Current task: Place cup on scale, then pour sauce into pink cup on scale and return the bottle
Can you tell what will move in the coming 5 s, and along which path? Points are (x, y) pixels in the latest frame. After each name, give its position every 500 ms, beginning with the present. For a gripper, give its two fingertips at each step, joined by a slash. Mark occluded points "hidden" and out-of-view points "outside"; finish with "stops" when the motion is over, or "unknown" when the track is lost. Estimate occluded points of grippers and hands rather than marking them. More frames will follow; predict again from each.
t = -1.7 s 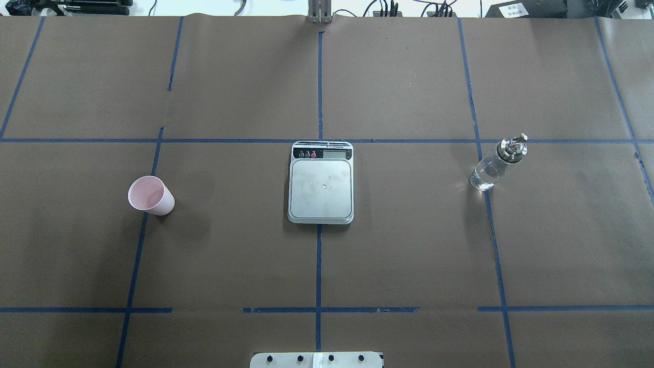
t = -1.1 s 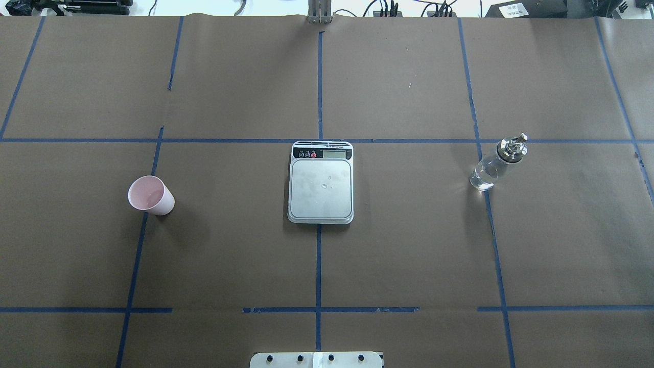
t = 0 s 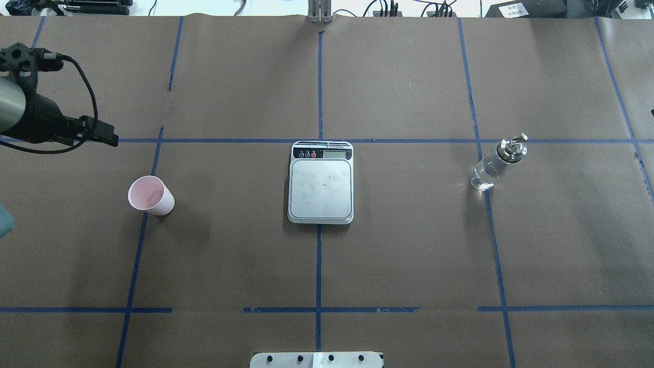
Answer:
pink cup: (151, 195) (151, 195) (151, 195) (151, 195) (151, 195) (151, 195) (152, 195) (153, 195) (153, 205) (165, 203) (202, 184)
robot's left gripper: (73, 139)/(114, 140) (90, 162)/(131, 162) (100, 177)/(140, 178) (105, 186)/(145, 187) (109, 187)/(148, 188) (113, 192)/(152, 194) (116, 198)/(154, 200) (132, 202)/(146, 203) (139, 207)/(140, 207) (148, 204)/(149, 204) (183, 190)/(185, 190)

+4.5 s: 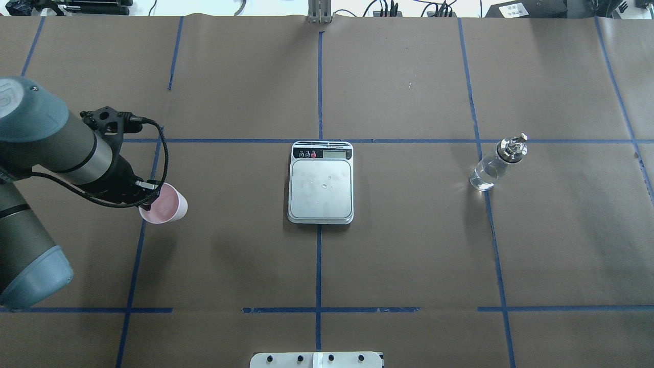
pink cup: (163, 203) (200, 185) (250, 163) (300, 149) (322, 159) (324, 172) (323, 175) (320, 177) stops
robot's left gripper: (146, 205)/(147, 205) (181, 191)/(183, 191) (233, 175)/(235, 175) (285, 159)/(287, 158) (313, 168)/(314, 167) (309, 183)/(310, 182) (309, 185)/(310, 184) (305, 186)/(307, 185) (295, 191)/(316, 179) (276, 191)/(314, 170) (220, 184)/(266, 170)

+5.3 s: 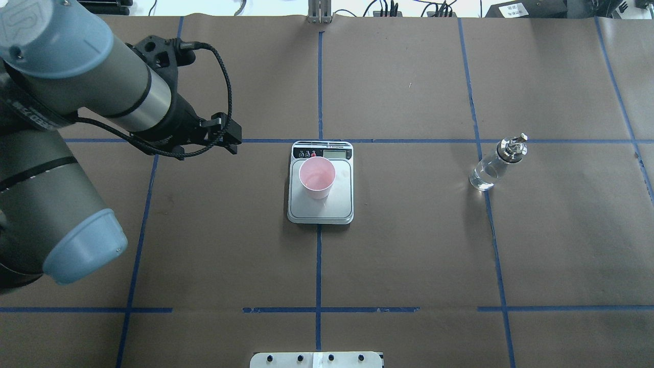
robot's left gripper: (186, 157)/(234, 151) (96, 89)/(144, 100) (33, 57)/(83, 71) (21, 57)/(70, 73) outside/(48, 90) outside/(39, 95) outside/(38, 95) outside/(36, 97) stops
robot's right gripper: outside (622, 84)/outside (604, 77)/(650, 82) (556, 113)/(606, 119) (533, 147)/(584, 154) (530, 175)/(578, 179) (517, 188)/(564, 192) (506, 185)/(553, 188) (494, 189)/(538, 190) (495, 197)/(535, 196) (488, 198)/(528, 196)

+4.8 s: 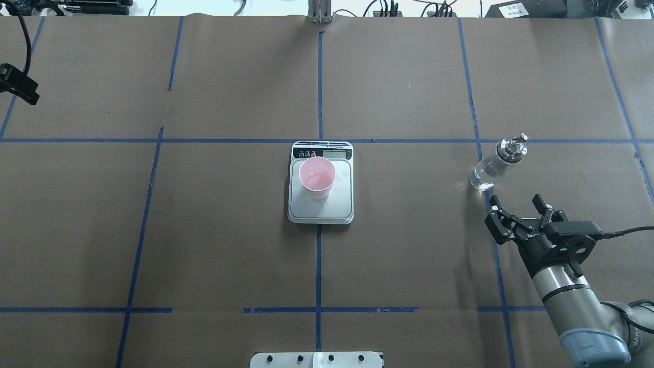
robot's right gripper: (493, 197)/(532, 196) (482, 198)/(522, 196) (477, 192)/(516, 190) (485, 183)/(525, 181) (479, 170)/(519, 169) (483, 164)/(522, 164) (481, 161)/(520, 162) (478, 160)/(517, 160) (473, 157)/(512, 158) (473, 155)/(512, 155) (476, 152)/(510, 153)

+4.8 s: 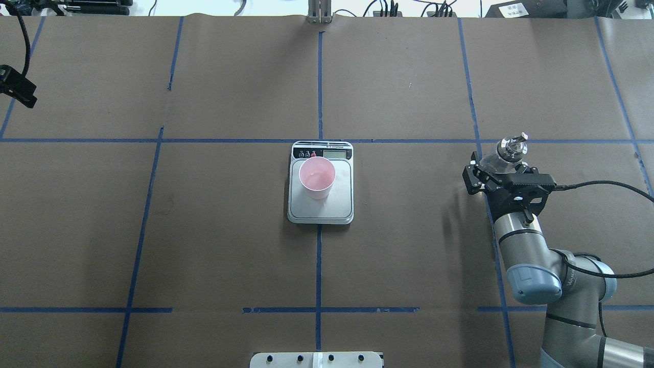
clear glass bottle with metal spout: (497, 165) (496, 155) (495, 146) (495, 137) (493, 120) (485, 119) (456, 113) (436, 113) (419, 116) (406, 117) (411, 122)
robot's right gripper: (474, 154)/(512, 155) (479, 150)/(506, 150) (478, 139)/(505, 138) (469, 130)/(498, 125) (468, 118)/(499, 106) (463, 115)/(493, 99) (437, 111)/(466, 94) (423, 111)/(450, 94) (409, 115)/(434, 99) (396, 114)/(421, 99) (399, 117)/(419, 100)

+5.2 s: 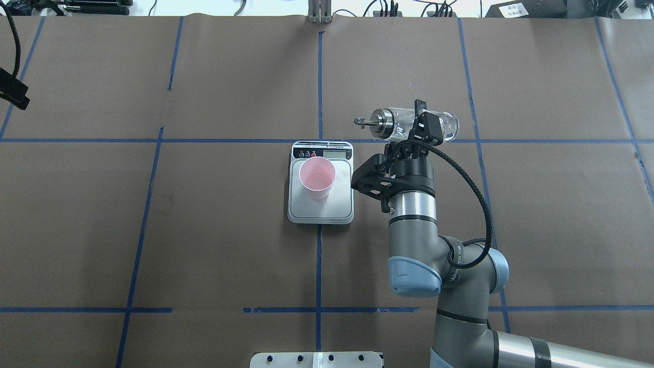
clear glass bottle with metal spout: (412, 125) (411, 133) (410, 137) (408, 135) (405, 135) stops
robot's left gripper: outside/(23, 104) outside/(22, 105) outside/(21, 107) outside/(21, 108) outside/(20, 109) outside/(10, 116) outside outside stops
robot's right gripper: (399, 120)/(418, 102) (400, 128)/(415, 112) (400, 131)/(413, 115) (400, 129)/(410, 114) (397, 128)/(405, 113) (395, 129)/(401, 115) stops

